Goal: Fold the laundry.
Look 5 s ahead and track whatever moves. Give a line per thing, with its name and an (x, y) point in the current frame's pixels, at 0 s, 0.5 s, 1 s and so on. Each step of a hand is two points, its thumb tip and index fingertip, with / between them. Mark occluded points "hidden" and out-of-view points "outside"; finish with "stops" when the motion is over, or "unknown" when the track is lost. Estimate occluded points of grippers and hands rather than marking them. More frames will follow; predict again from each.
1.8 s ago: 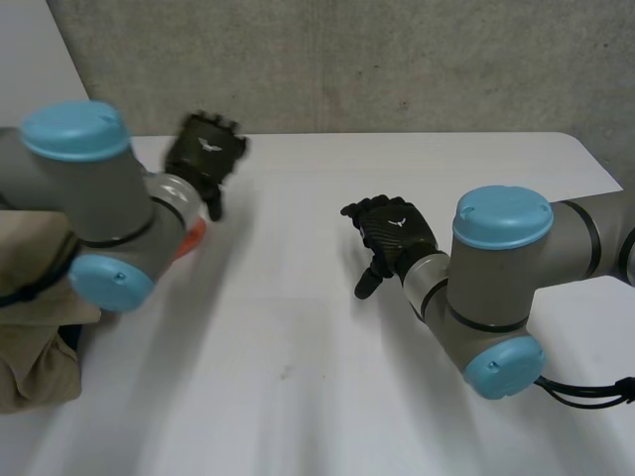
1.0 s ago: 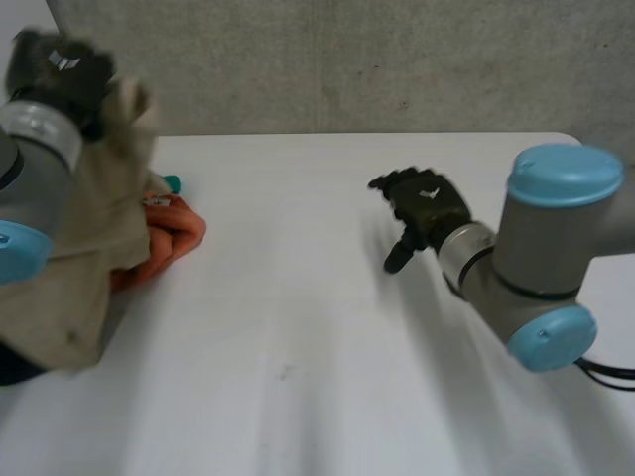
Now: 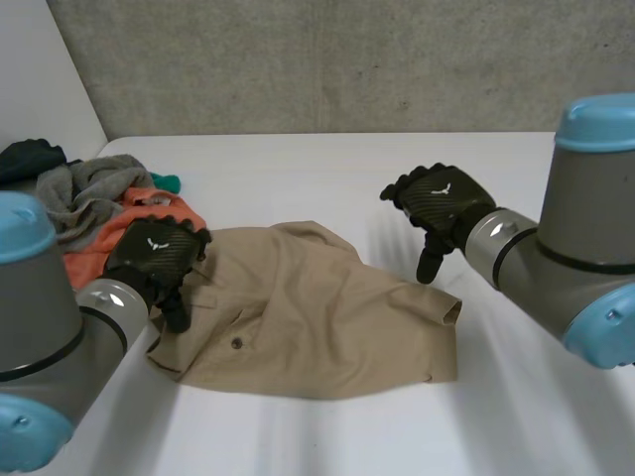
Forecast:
khaki shorts: (303, 315) (327, 255) (341, 225) (337, 242) (333, 259) (296, 276) (274, 149) (293, 238) (299, 244) (303, 247) (317, 276)
left black-gloved robot hand: (180, 329)/(208, 241) (318, 231)/(356, 165) (375, 185)/(412, 135) (308, 217)/(332, 175) (242, 249)/(251, 215) (211, 198)/(220, 178) outside (243, 229)/(253, 184) (216, 302)/(231, 257) (196, 335)/(215, 299) (182, 365)/(205, 337)
right black-gloved robot hand: (424, 280)/(382, 197) (476, 224)/(456, 135) (494, 205)/(483, 120) (458, 240)/(441, 175) (423, 276)/(398, 229) (429, 208)/(411, 182) (444, 101)/(433, 78) (430, 253)/(410, 226) (441, 271)/(424, 247) (450, 281)/(434, 257) (478, 316)/(446, 287)

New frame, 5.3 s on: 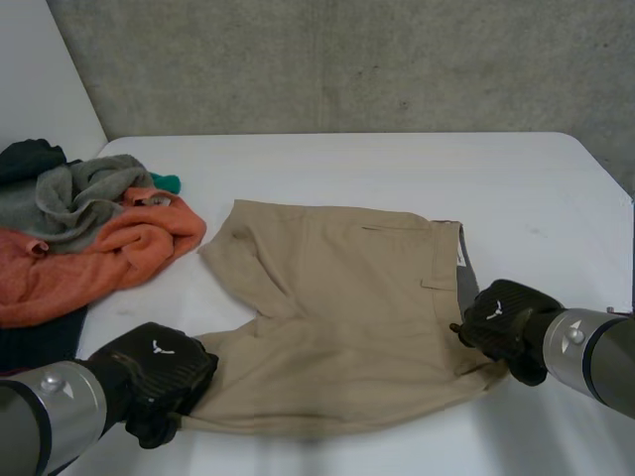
khaki shorts: (337, 322) (328, 130) (326, 93) (332, 257) (329, 304) (327, 330) (325, 325) (325, 321) (325, 321) (326, 321) (331, 324)
left black-gloved robot hand: (169, 431)/(198, 397) outside outside (200, 322)/(214, 302) (224, 271)/(246, 239) (232, 239)/(257, 205) (218, 236)/(234, 213) (182, 300)/(218, 233) (183, 443)/(227, 352) (180, 467)/(221, 400) (183, 431)/(204, 399)
right black-gloved robot hand: (518, 373)/(460, 335) outside outside (476, 298)/(445, 261) (491, 346)/(451, 305) (499, 375)/(453, 332) (495, 375)/(450, 332) (488, 360)/(446, 313) (491, 360)/(450, 299) (495, 409)/(450, 356) (497, 392)/(468, 368)

